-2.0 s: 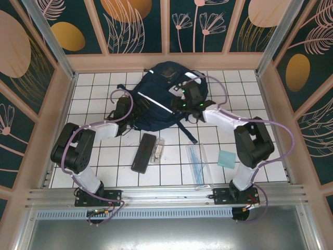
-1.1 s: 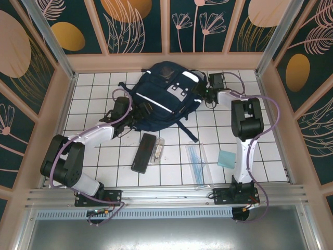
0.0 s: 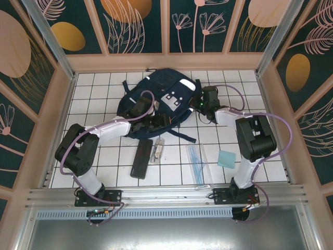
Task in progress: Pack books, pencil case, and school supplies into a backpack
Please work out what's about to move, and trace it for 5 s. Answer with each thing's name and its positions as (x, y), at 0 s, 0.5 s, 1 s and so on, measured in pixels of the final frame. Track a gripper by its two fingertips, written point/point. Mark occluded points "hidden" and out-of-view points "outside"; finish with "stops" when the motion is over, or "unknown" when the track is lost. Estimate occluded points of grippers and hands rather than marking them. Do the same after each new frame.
navy blue backpack: (159, 104) (159, 104) (162, 101) (161, 102) (162, 99) (160, 99) (156, 102) (153, 103) stops
left gripper: (169, 117)/(170, 123) (171, 119)/(172, 126) (173, 118)/(174, 124) (171, 115)/(172, 122) (174, 115)/(175, 121) (173, 116)/(173, 123) (176, 112)/(178, 120) (174, 110)/(176, 118) (169, 115)/(171, 122) (164, 110)/(169, 116) (153, 101)/(157, 107)
right gripper: (192, 99)/(189, 105) (192, 99)/(189, 105) (194, 98)/(191, 104) (193, 102)/(190, 107) (194, 102)/(191, 107) (192, 104)/(188, 108) (189, 104)/(185, 109) (187, 104)/(184, 109) (185, 106)/(182, 111) (171, 101)/(168, 108) (165, 109)/(162, 116)

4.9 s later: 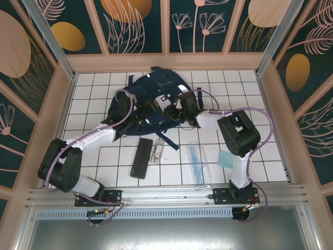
navy blue backpack: (151, 103) (156, 101) (158, 101) (158, 100) (160, 100) (162, 101) (163, 101) (166, 100) stops
left gripper: (154, 101)/(158, 107) (150, 102)/(154, 108) (148, 103)/(152, 109) (148, 102)/(152, 108) (148, 102)/(152, 107) (148, 101)/(152, 107) (149, 100)/(153, 106) (150, 99)/(155, 104) (150, 97)/(155, 103) (146, 99)/(151, 106) (149, 108)/(151, 116)
right gripper: (165, 109)/(163, 116) (162, 110)/(160, 117) (160, 111)/(160, 118) (162, 111)/(161, 117) (164, 110)/(163, 117) (166, 113)/(165, 120) (165, 114)/(164, 121) (161, 116)/(161, 123) (154, 115)/(154, 122) (160, 109)/(160, 116) (183, 106)/(182, 112)

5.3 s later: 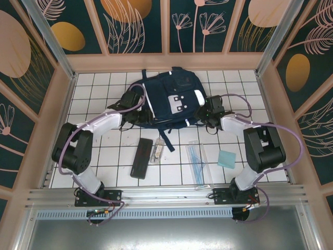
left gripper: (152, 115)/(152, 122) (156, 122)/(155, 128) (158, 119)/(157, 125) (159, 111)/(161, 118) (160, 112)/(161, 119) (161, 116)/(161, 123) (158, 115)/(158, 122) (157, 114)/(157, 120) (163, 119)/(162, 125) stops
right gripper: (197, 111)/(195, 116) (195, 110)/(192, 115) (193, 109)/(190, 114) (192, 110)/(189, 115) (191, 109)/(188, 115) (190, 109)/(188, 114) (191, 109)/(188, 114) (192, 109)/(189, 114) (191, 107)/(188, 112) stops

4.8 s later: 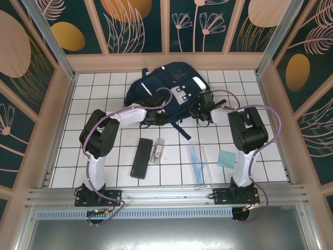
navy blue backpack: (167, 95) (166, 94) (167, 94) (167, 94) (170, 94) (172, 94) (173, 95) (173, 95) (175, 95) stops
left gripper: (165, 119)/(163, 124) (161, 119)/(159, 124) (155, 114)/(153, 121) (151, 114)/(149, 120) (152, 109)/(152, 116) (160, 107)/(160, 114) (161, 108)/(161, 115) (160, 115)/(158, 121) (141, 112)/(138, 117) (144, 110)/(144, 117) (152, 114)/(154, 120)
right gripper: (191, 106)/(188, 111) (191, 106)/(188, 111) (191, 106)/(188, 111) (191, 105)/(188, 110) (201, 97)/(199, 103) (183, 99)/(180, 105) (180, 101)/(176, 106) (179, 101)/(175, 106) (187, 100)/(184, 105) (188, 99)/(185, 103) (182, 98)/(179, 103)

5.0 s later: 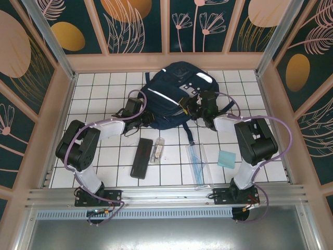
left gripper: (152, 114)/(154, 120) (156, 113)/(157, 120) (161, 110)/(162, 118) (164, 111)/(164, 118) (167, 111)/(166, 118) (170, 111)/(169, 118) (170, 110)/(169, 117) (165, 110)/(163, 117) (159, 109)/(156, 115) (157, 107)/(155, 114) (162, 109)/(161, 117)
right gripper: (182, 98)/(179, 103) (175, 99)/(172, 104) (180, 94)/(175, 99) stops

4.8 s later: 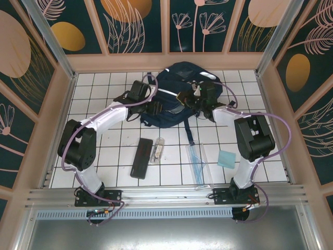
left gripper: (161, 105)/(160, 113) (163, 116)/(163, 122) (171, 116)/(171, 123) (176, 108)/(176, 116) (177, 106)/(176, 114) (176, 107)/(175, 114) (176, 108)/(174, 114) (175, 108)/(173, 114) (173, 106)/(171, 112) stops

